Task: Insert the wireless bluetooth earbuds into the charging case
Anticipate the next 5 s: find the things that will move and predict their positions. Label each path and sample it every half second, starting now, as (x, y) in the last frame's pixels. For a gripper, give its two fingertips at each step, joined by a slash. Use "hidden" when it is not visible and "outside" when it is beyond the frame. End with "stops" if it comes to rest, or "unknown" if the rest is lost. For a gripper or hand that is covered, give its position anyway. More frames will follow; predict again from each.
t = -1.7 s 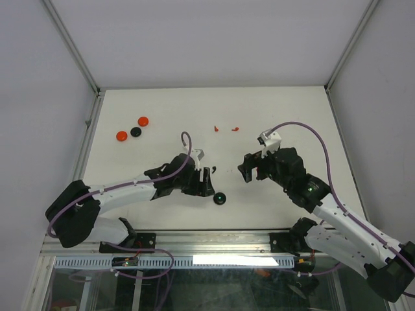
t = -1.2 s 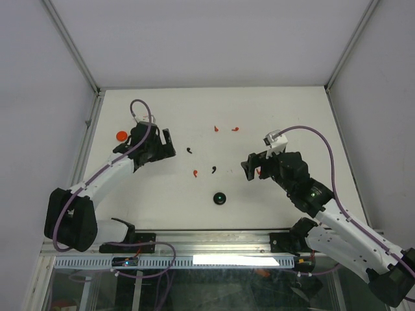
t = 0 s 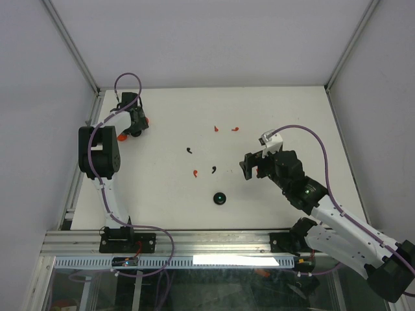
black round charging case: (136, 132) hidden hidden hidden hidden hidden (206, 152) (208, 153) (209, 153) (213, 148) (214, 146)
robot's left gripper: (129, 133)/(142, 129) (133, 135)/(143, 132) (149, 129)/(159, 130) (169, 130)/(178, 138) (192, 141)/(195, 153) (206, 147)/(206, 160) (210, 150)/(210, 163) (211, 150)/(211, 163) (204, 146)/(207, 166) (197, 145)/(209, 162) (199, 142)/(207, 152)
robot's right gripper: (241, 162)/(261, 154) (239, 165)/(258, 156) (233, 166)/(251, 155) (225, 167)/(241, 155) (217, 158)/(230, 147) (208, 153)/(217, 145) (207, 158)/(212, 154) (206, 155)/(208, 154) (209, 154)/(210, 153) (215, 146)/(216, 145) (216, 143)/(217, 142)

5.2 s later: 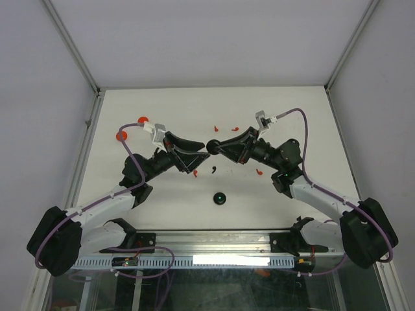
black round charging case: (213, 147) (213, 150) (213, 151) (213, 153) (213, 155) (212, 158) (212, 159) (211, 160) (211, 162) (214, 164) (219, 162)
robot's left gripper: (204, 144)/(209, 153) (210, 147)/(211, 151) (211, 149)/(212, 151) (211, 150)/(212, 153) (211, 155)/(211, 158) (211, 157)/(211, 161) (211, 156)/(212, 160) (208, 149)/(212, 161) (204, 144)/(209, 156) (202, 139)/(210, 156) (190, 145)/(203, 155)
robot's right gripper: (215, 146)/(216, 144) (214, 149)/(215, 146) (213, 157)/(213, 150) (217, 165)/(218, 152) (216, 167)/(216, 156) (212, 166)/(211, 159) (211, 163)/(211, 159) (210, 164)/(210, 160) (211, 168)/(211, 163) (214, 169)/(214, 165) (217, 168)/(219, 164)

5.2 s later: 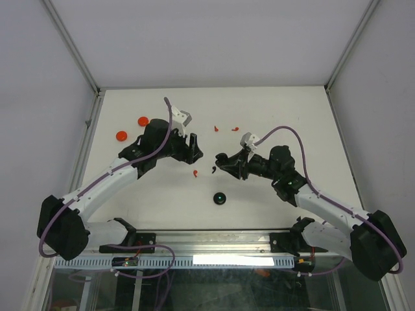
black round charging case: (222, 159) (224, 158) (227, 156) (227, 156) (227, 156) (227, 156) (227, 155) (227, 149) (224, 144) (222, 141) (223, 141)
robot's left gripper: (189, 148)/(202, 154) (187, 149)/(199, 151) (185, 146)/(192, 147) (186, 148)/(191, 149) (187, 149)/(191, 150) (187, 150)/(191, 151) (188, 151)/(190, 152) (193, 134)/(196, 136) (200, 129)/(203, 131) (207, 131)/(210, 134) (215, 132)/(218, 135)
robot's right gripper: (220, 166)/(222, 162) (224, 162)/(226, 159) (225, 162)/(227, 158) (225, 162)/(227, 158) (225, 162)/(227, 158) (225, 162)/(227, 158) (225, 161)/(227, 158) (224, 154)/(227, 150) (221, 149)/(223, 145) (219, 145)/(222, 141) (218, 145)/(221, 141)

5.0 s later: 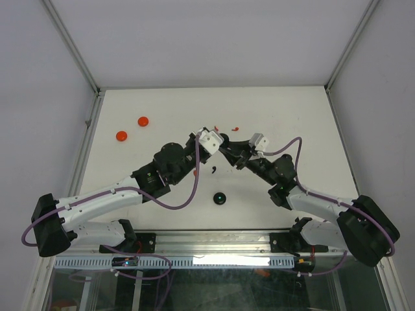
robot's left gripper: (215, 132)/(218, 135) (218, 134)/(220, 137) (220, 135)/(222, 138) (220, 137)/(223, 140) (222, 139)/(226, 145) (213, 134)/(225, 146) (206, 126)/(227, 138) (207, 132)/(229, 143) (201, 132)/(223, 142) (192, 133)/(214, 141) (204, 134)/(224, 145)

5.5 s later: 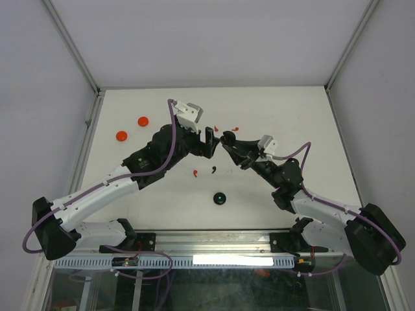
black round charging case: (228, 138) (235, 141) (243, 143) (252, 146) (254, 147) (254, 147) (254, 147) (253, 148) (251, 149) (241, 147) (230, 143)
robot's left gripper: (199, 131)/(219, 139) (195, 132)/(214, 139) (199, 150)/(215, 157) (205, 163)/(217, 169) (212, 165)/(218, 168) (213, 166)/(217, 168) (213, 167)/(218, 169) (214, 168)/(217, 170) (209, 168)/(212, 170) (205, 146)/(209, 147) (211, 133)/(214, 135)
robot's right gripper: (224, 143)/(227, 139) (226, 142)/(229, 139) (236, 146)/(240, 143) (247, 150)/(251, 148) (249, 151)/(253, 149) (249, 151)/(253, 149) (249, 151)/(253, 149) (249, 151)/(253, 149) (246, 153)/(250, 151) (238, 154)/(241, 152) (226, 148)/(229, 144)

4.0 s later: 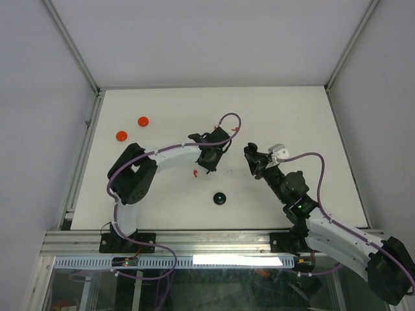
black round charging case: (251, 149) (240, 146) (230, 143) (227, 142) stops
robot's left gripper: (208, 168)/(211, 169) (205, 144)/(209, 145) (212, 133)/(215, 135) (221, 132)/(224, 135) (224, 134)/(226, 136) (226, 135)/(228, 138) (224, 137)/(227, 140) (225, 138)/(228, 141) (225, 139)/(228, 142) (225, 137)/(227, 139) (223, 128)/(226, 130)
robot's right gripper: (246, 153)/(250, 151) (237, 154)/(240, 152) (225, 147)/(229, 144) (221, 146)/(224, 143) (220, 146)/(223, 142) (220, 146)/(223, 142) (220, 147)/(223, 143) (222, 145)/(225, 141) (224, 141)/(227, 137) (225, 141)/(228, 137) (221, 147)/(224, 143)

